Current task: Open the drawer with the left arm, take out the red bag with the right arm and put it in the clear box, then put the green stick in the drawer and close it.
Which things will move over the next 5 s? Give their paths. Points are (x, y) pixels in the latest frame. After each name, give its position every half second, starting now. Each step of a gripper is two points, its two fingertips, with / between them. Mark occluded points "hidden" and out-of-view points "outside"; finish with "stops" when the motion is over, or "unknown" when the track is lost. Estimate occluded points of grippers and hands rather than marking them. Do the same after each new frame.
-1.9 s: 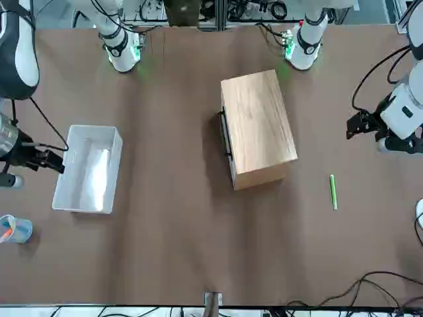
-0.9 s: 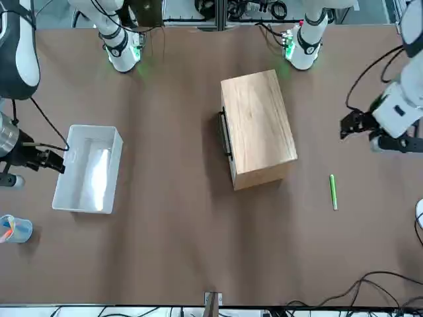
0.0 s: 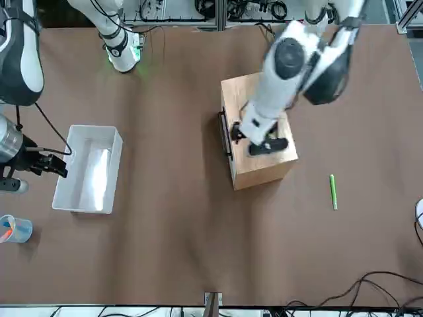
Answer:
wooden drawer with black handle: (254, 131) (254, 131) (254, 131) (254, 131) (254, 131) (253, 131) (247, 133) (238, 135) (228, 136) (222, 137) (220, 138)
small red bag: hidden hidden hidden hidden hidden hidden (232, 133) (224, 134) (215, 136) (209, 137) (206, 138)
left gripper: (65, 177)/(67, 172) (75, 177)/(76, 172) (85, 177)/(86, 171) (102, 175)/(104, 168) (112, 177)/(114, 170) (103, 183)/(105, 176) (98, 184)/(100, 178) (95, 185)/(97, 179) (90, 187)/(92, 180) (83, 188)/(86, 182) (79, 190)/(82, 184)
right gripper: (235, 143)/(233, 137) (200, 140)/(199, 134) (202, 141)/(201, 134) (216, 140)/(215, 134) (222, 139)/(221, 134) (221, 139)/(220, 135) (214, 140)/(213, 135) (205, 140)/(205, 136) (196, 141)/(195, 136) (189, 141)/(188, 136) (177, 138)/(176, 132)

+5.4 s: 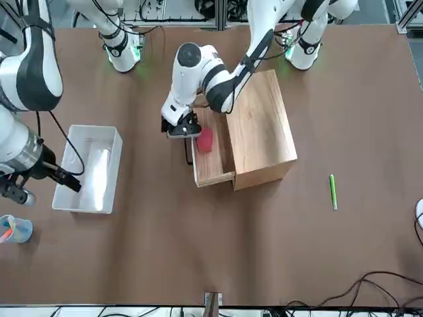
small red bag: (204, 140) (204, 140) (204, 140) (204, 140) (204, 140) (204, 140) (205, 138) (205, 138) (203, 140) (189, 140) (157, 149)
green stick: (333, 192) (333, 192) (333, 192) (333, 192) (333, 192) (333, 192) (333, 192) (333, 192) (334, 192) (333, 194) (316, 186)
left gripper: (78, 192)/(81, 186) (109, 190)/(116, 184) (159, 173)/(164, 167) (179, 163)/(185, 159) (199, 154)/(206, 152) (202, 149)/(210, 148) (204, 147)/(212, 145) (205, 145)/(212, 144) (204, 147)/(210, 146) (190, 149)/(196, 147) (159, 157)/(164, 153)
right gripper: (164, 133)/(163, 127) (189, 138)/(188, 131) (238, 151)/(237, 144) (280, 170)/(278, 163) (315, 183)/(313, 176) (319, 194)/(317, 187) (325, 200)/(324, 193) (327, 198)/(327, 192) (330, 197)/(330, 191) (332, 198)/(331, 192) (315, 189)/(314, 184)

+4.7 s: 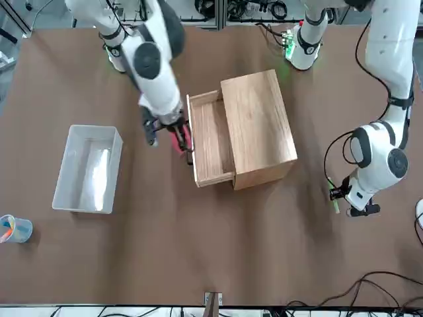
small red bag: (180, 139) (142, 156) (104, 172) (79, 179) (84, 172) (88, 170) (93, 170) stops
green stick: (333, 195) (305, 180) (277, 164) (244, 142) (216, 132) (204, 135) (200, 138) stops
left gripper: (181, 149)/(187, 147) (145, 162)/(149, 158) (108, 175)/(112, 168) (85, 179)/(87, 172) (89, 171)/(91, 164) (91, 170)/(93, 162) (93, 173)/(95, 162) (105, 172)/(107, 162) (124, 168)/(128, 161) (153, 166)/(157, 159) (172, 163)/(176, 157)
right gripper: (332, 199)/(331, 193) (304, 183)/(302, 178) (275, 167)/(274, 162) (243, 146)/(241, 140) (215, 133)/(213, 127) (207, 134)/(206, 128) (209, 134)/(207, 125) (241, 139)/(239, 130) (292, 147)/(290, 139) (334, 135)/(333, 127) (344, 127)/(343, 120)

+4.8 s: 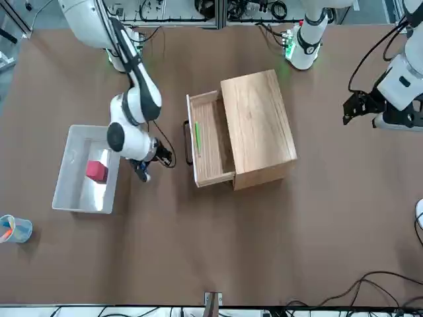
wooden drawer with black handle: (218, 138) (219, 138) (225, 137) (237, 135) (249, 132) (254, 131) stops
green stick: (198, 139) (198, 139) (204, 138) (211, 137) hidden hidden hidden hidden hidden hidden hidden
left gripper: (168, 164)/(171, 157) (179, 163)/(183, 157) (189, 159)/(193, 154) (200, 153)/(204, 149) (212, 144)/(216, 141) (205, 144)/(210, 140) (152, 163)/(157, 158) (99, 182)/(104, 177) (46, 168)/(50, 162) (34, 154)/(37, 148) (31, 143)/(34, 138)

